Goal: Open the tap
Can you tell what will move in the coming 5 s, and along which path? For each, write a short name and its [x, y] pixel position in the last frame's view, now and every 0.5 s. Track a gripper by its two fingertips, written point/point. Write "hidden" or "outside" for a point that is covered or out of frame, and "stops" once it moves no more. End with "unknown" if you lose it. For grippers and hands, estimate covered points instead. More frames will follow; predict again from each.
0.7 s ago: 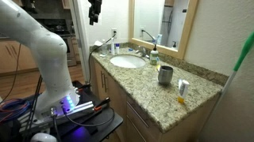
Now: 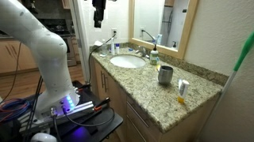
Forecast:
black robot gripper: [96, 27]/[100, 27] [106, 30]/[107, 29] [115, 33]/[114, 30] [123, 36]/[120, 32] [128, 37]/[124, 34] [134, 38]/[129, 36] [134, 38]/[129, 36] [136, 41]/[131, 39] [141, 42]/[136, 40] [141, 44]/[137, 42] [142, 46]/[138, 44]

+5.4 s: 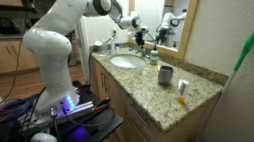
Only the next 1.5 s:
black robot gripper: [142, 48]/[139, 46] [142, 48]/[141, 47] [144, 45]/[143, 44] [146, 33]/[145, 32]

